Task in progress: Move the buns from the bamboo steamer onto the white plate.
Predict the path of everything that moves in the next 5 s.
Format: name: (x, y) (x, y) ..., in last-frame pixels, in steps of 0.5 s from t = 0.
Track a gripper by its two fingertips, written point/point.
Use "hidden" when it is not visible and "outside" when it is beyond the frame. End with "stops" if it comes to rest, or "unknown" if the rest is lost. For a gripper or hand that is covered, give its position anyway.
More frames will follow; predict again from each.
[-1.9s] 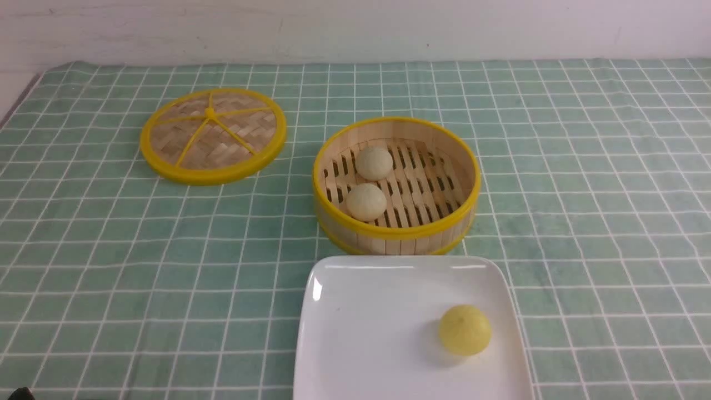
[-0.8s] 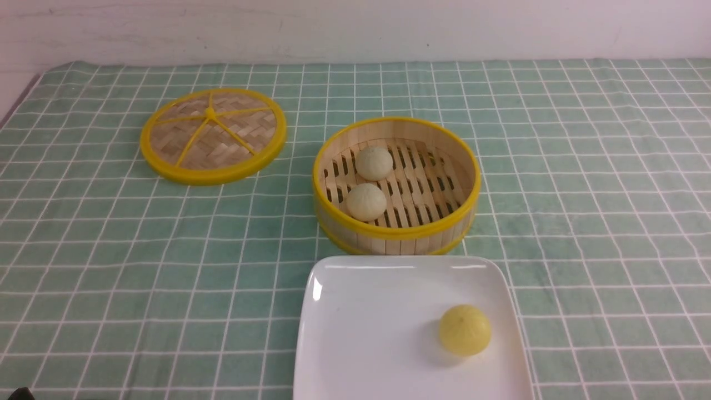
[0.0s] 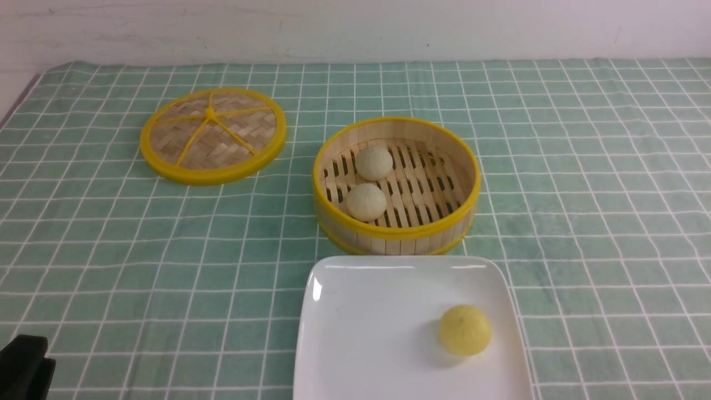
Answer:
white bun: (366, 202) (366, 202) (366, 202) (366, 202) (366, 202) (367, 202) (317, 141) (347, 282) (377, 319) stops
robot's left gripper: (33, 362)/(26, 343) (38, 327)/(38, 327) (146, 247)/(146, 247) (296, 165)/(301, 164) (351, 174)/(384, 177) (367, 201)/(374, 201) (314, 130)/(317, 131) (343, 273)/(349, 274) (354, 289)/(385, 291) (368, 173)/(384, 176) (375, 124)/(375, 124)

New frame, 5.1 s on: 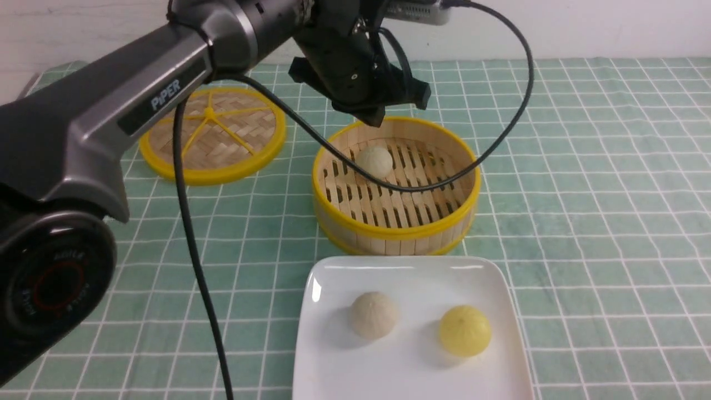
white bun: (374, 162) (374, 162) (375, 163) (375, 160) (361, 142) (313, 151) (345, 374) (382, 381) (377, 387) (371, 393) (368, 394)
robot's left gripper: (377, 118)/(377, 118) (362, 145)/(368, 144) (353, 156)/(380, 155) (354, 171)/(375, 170) (361, 115)/(363, 115) (305, 154)/(308, 155) (333, 378)/(337, 378) (369, 379)/(389, 385) (362, 362)/(404, 375) (358, 350)/(399, 367) (409, 262)/(410, 262)

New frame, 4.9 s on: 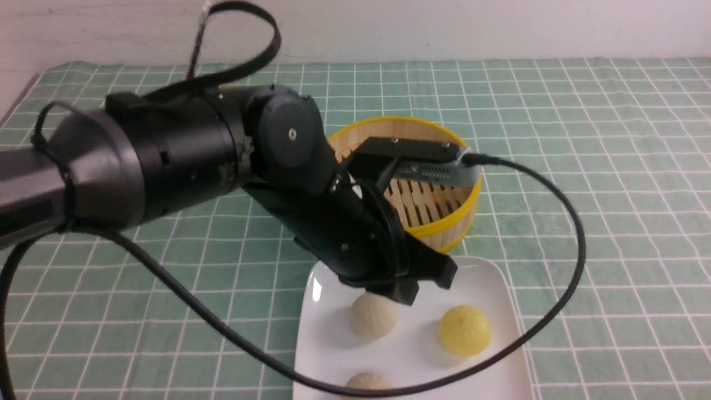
robot's left gripper: (405, 296)/(412, 299) (277, 157)/(277, 157) (196, 234)/(196, 234) (223, 288)/(224, 288) (217, 302)/(219, 303) (76, 336)/(79, 336) outside outside stops

